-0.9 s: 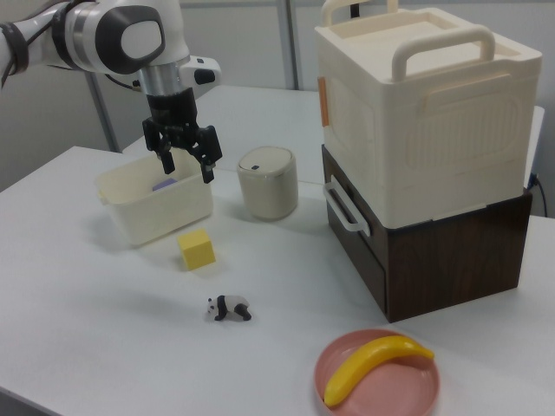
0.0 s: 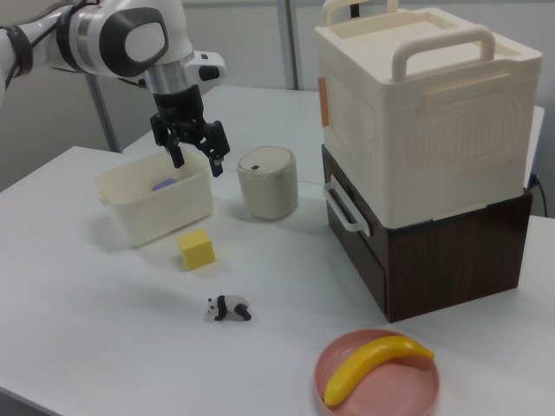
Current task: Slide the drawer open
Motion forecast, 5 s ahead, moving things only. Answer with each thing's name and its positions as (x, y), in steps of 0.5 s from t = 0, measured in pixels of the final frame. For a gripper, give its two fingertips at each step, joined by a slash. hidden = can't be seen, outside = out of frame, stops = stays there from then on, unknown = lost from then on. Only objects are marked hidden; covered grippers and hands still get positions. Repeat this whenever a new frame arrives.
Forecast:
wooden drawer with white handle: (356, 224) (356, 224) (356, 224) (356, 224) (356, 224) (356, 224) (356, 224) (351, 222) (343, 220) (335, 219) (330, 219)
gripper: (217, 174)/(181, 167) (216, 179)/(185, 172) (249, 182)/(216, 182) (313, 190)/(281, 202) (333, 207)/(302, 221) (337, 209)/(307, 222) (344, 187)/(314, 201) (342, 205)/(312, 219) (323, 217)/(292, 229) (283, 216)/(251, 226) (255, 204)/(223, 215)

